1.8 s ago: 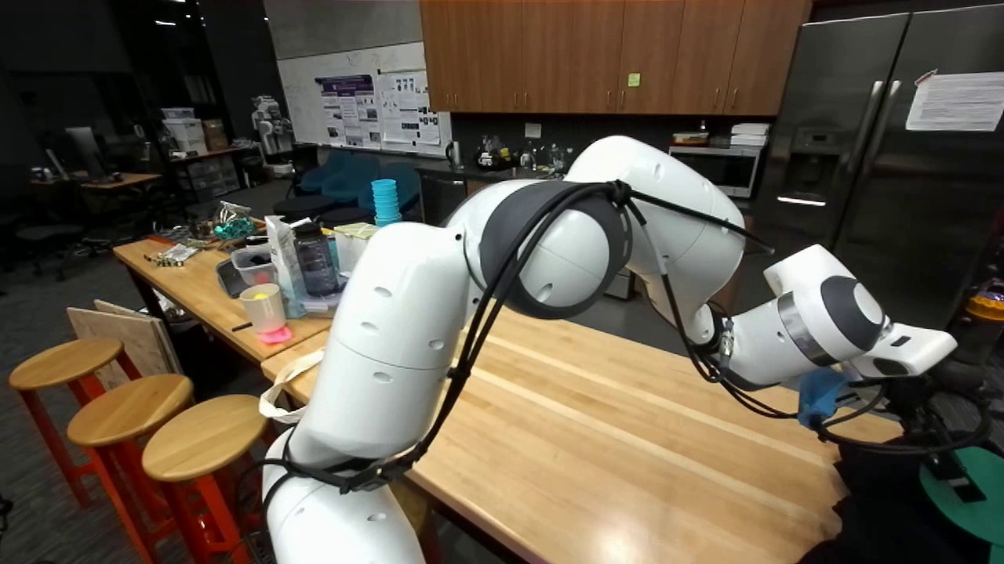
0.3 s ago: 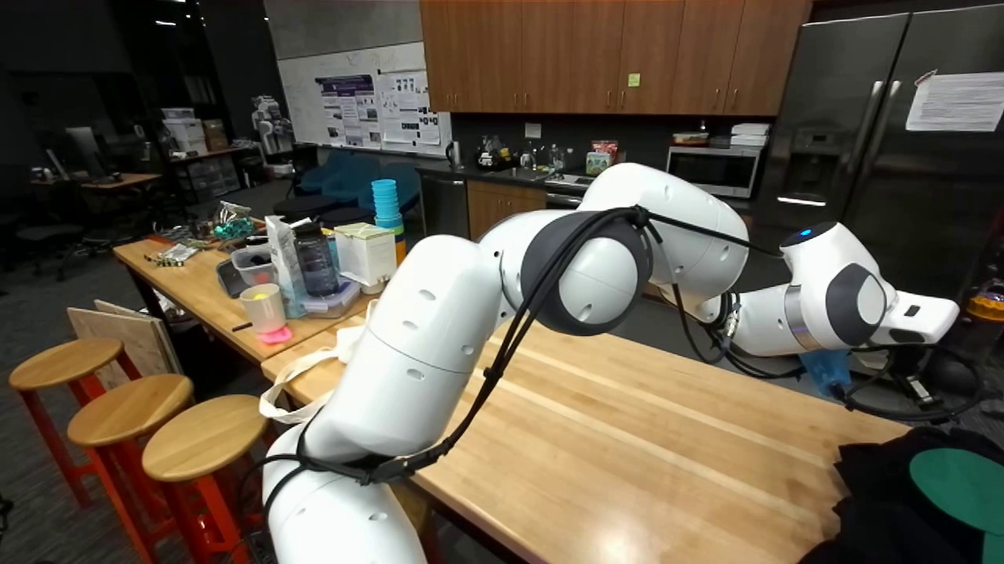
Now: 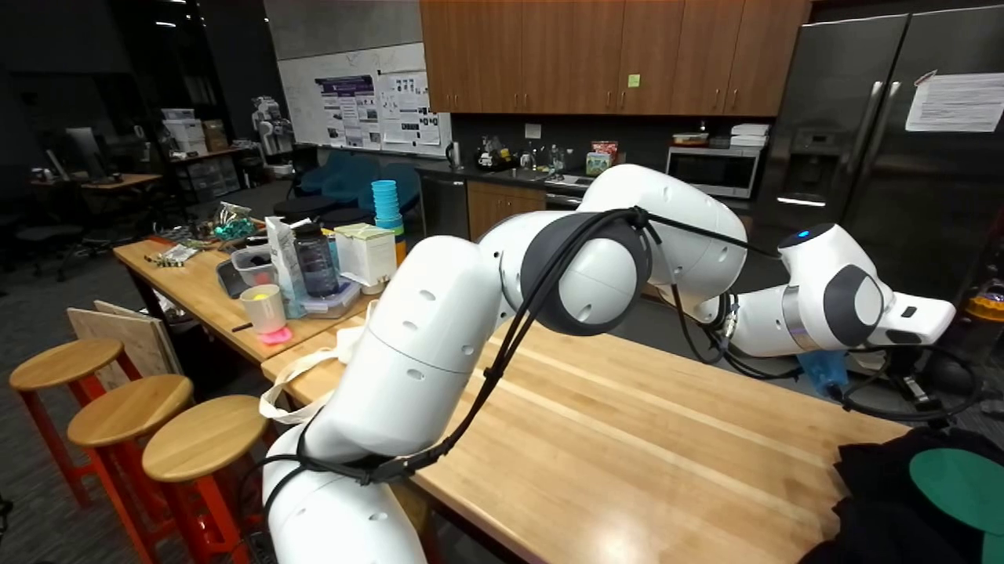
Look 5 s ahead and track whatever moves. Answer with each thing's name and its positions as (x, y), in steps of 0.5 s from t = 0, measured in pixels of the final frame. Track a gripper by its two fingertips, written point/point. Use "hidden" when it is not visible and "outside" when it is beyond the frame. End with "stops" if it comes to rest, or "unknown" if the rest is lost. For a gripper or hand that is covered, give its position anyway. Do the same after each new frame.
gripper: (947, 426)/(937, 415) (975, 435)/(955, 407) (965, 439)/(942, 400) (931, 456)/(913, 421) (925, 470)/(906, 439) (894, 471)/(882, 456) (872, 449)/(871, 449) (855, 422)/(855, 422) (871, 417)/(865, 409) (857, 422)/(844, 405) (835, 450)/(823, 430)

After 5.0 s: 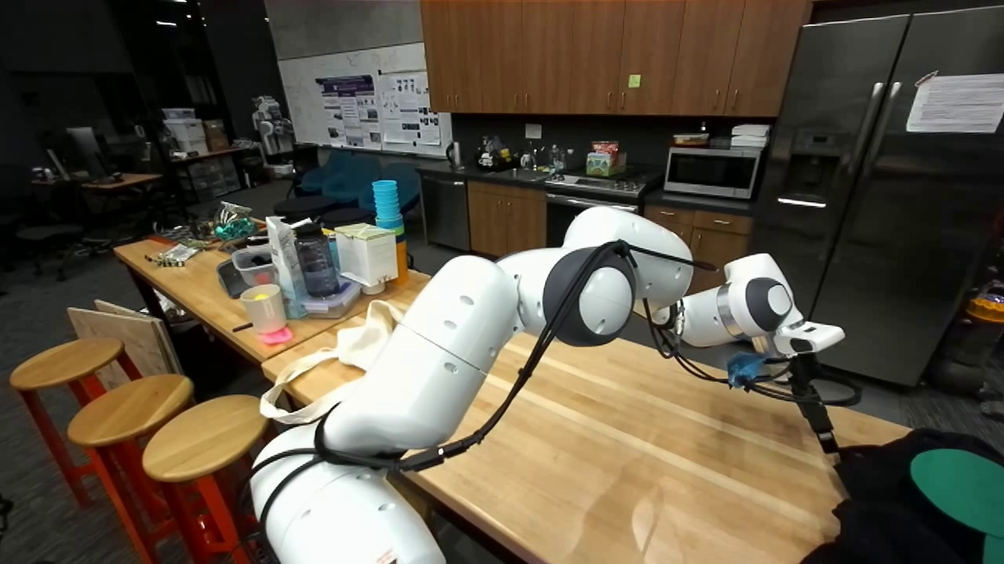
black cloth: (910, 514) (910, 514) (911, 515) (913, 517) (902, 514) (885, 501) (876, 493) (865, 489) (820, 478) (757, 459) (746, 454)
green felt cutout: (966, 493) (966, 493) (968, 496) (969, 498) (964, 493) (953, 475) (947, 468) (934, 465) (895, 458) (846, 446) (829, 441)
gripper: (835, 450)/(823, 430) (856, 469)/(856, 449) (880, 482)/(883, 462) (888, 483)/(889, 474) (885, 471)/(885, 468) (848, 435)/(846, 431) (824, 429)/(820, 425) (800, 430)/(796, 425) (723, 406)/(719, 402) (662, 390)/(658, 386) (654, 388)/(650, 385)

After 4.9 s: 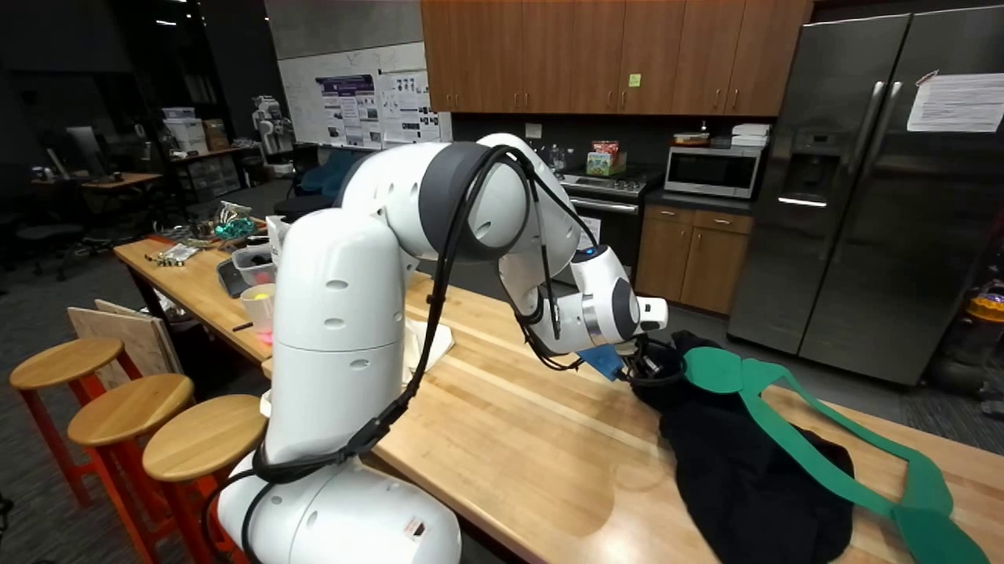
black cloth: (747, 454) (745, 452) (722, 439) (689, 426) (676, 423) stops
green felt cutout: (830, 442) (823, 440) (791, 421) (748, 400) (731, 395) stops
gripper: (653, 388)/(649, 385) (659, 386)/(654, 384) (624, 372)/(619, 371) (581, 361)/(576, 361) (537, 343)/(533, 344) (506, 325)/(501, 326) (527, 312)/(516, 311) (570, 316)/(549, 309) (624, 298)/(598, 276) (653, 288)/(633, 255) (681, 268)/(667, 227)

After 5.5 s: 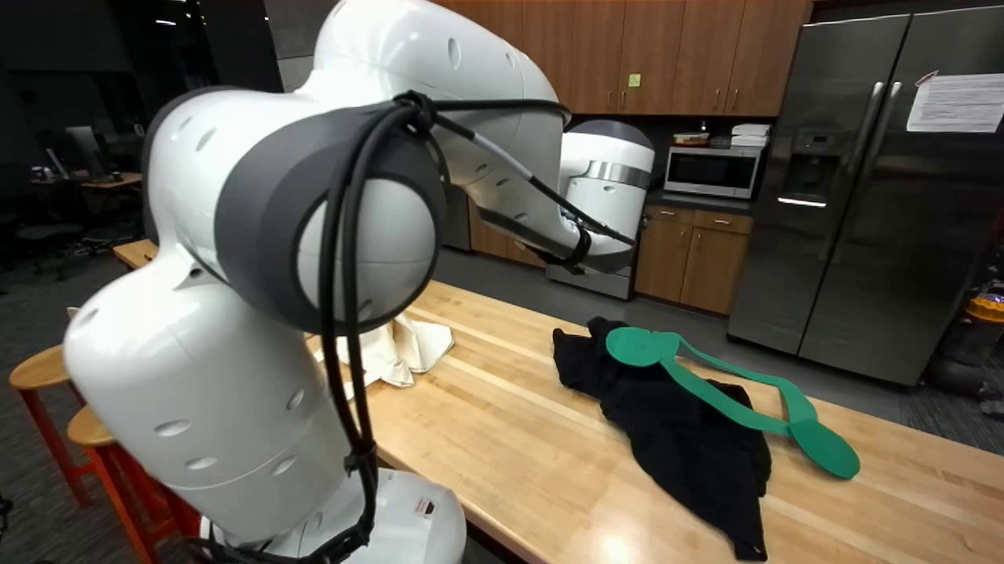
gripper: (649, 216)/(636, 174) (645, 239)/(631, 200) (622, 271)/(613, 232) (602, 302)/(602, 265) (600, 315)/(604, 278) (606, 331)/(612, 295) (608, 331)/(616, 297) (612, 319)/(616, 301) (614, 312)/(618, 289) (616, 322)/(624, 286) (620, 322)/(628, 286)

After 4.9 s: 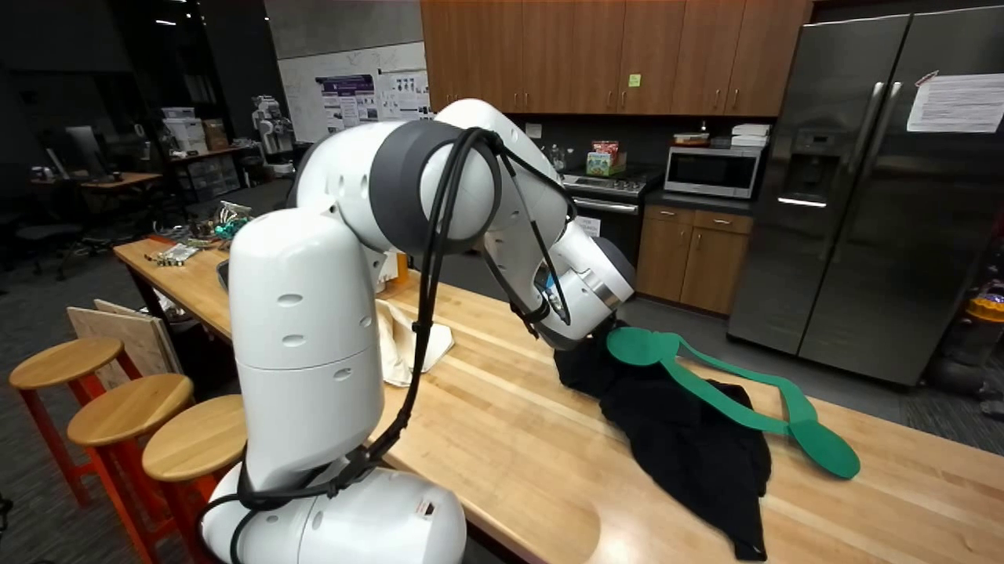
gripper: (618, 323)/(626, 287) (629, 312)/(637, 275) (624, 317)/(632, 281) (625, 317)/(634, 281) (631, 320)/(640, 284) (636, 342)/(646, 305) (584, 362)/(593, 326) (575, 359)/(584, 323) (608, 331)/(622, 297) (592, 315)/(606, 283) (591, 307)/(604, 276)

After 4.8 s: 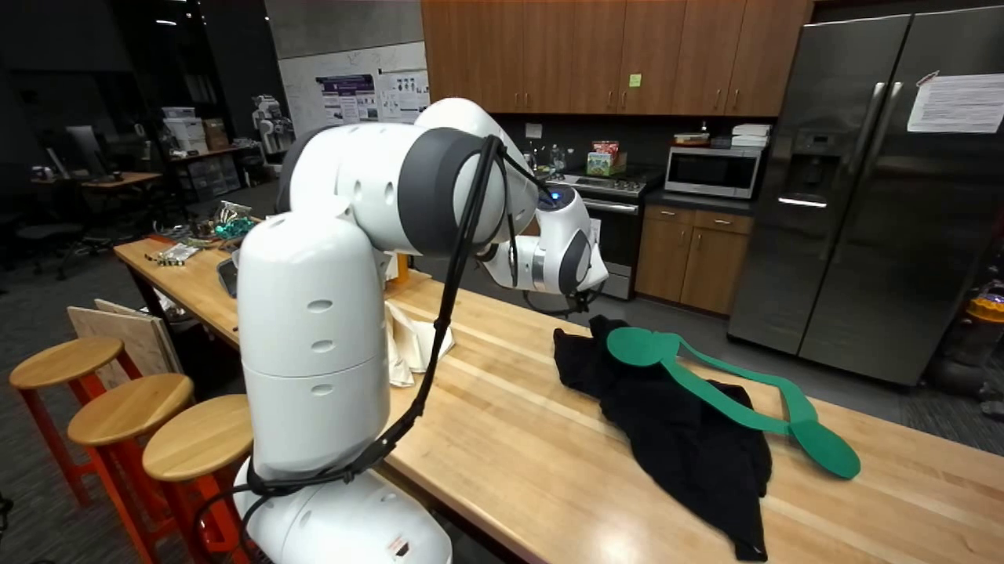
black cloth: (676, 423) (676, 423) (676, 423) (676, 423) (676, 423) (676, 424) (676, 425) (675, 422) (678, 425) (672, 420) (651, 403)
green felt cutout: (731, 395) (731, 395) (731, 395) (731, 395) (731, 395) (730, 396) (730, 396) (728, 393) (735, 397) (728, 393) (693, 372)
gripper: (586, 309)/(599, 279) (603, 312)/(615, 282) (612, 321)/(622, 291) (598, 326)/(610, 297) (595, 348)/(612, 322) (591, 352)/(609, 330) (592, 353)/(610, 335) (584, 333)/(593, 325) (615, 355)/(616, 353) (612, 344)/(613, 343) (578, 327)/(579, 326)

